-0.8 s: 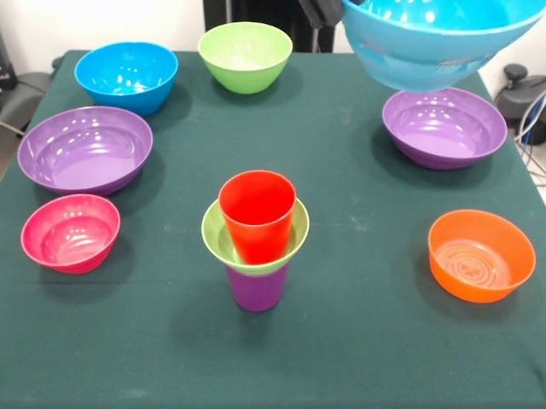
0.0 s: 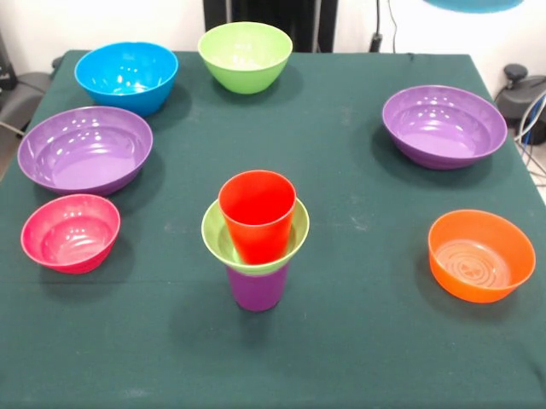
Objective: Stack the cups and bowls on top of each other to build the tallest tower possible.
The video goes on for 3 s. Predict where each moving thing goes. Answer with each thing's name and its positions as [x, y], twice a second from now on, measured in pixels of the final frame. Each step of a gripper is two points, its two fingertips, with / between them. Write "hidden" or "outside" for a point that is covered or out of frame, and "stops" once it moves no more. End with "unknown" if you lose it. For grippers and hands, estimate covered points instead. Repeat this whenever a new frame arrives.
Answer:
large light blue bowl: [473, 0] [449, 2] [418, 8] [398, 18] [364, 39] [317, 50] [287, 53]
gripper: outside outside outside outside [290, 28]/[290, 28] [245, 42]/[245, 42] [172, 56]/[172, 56]

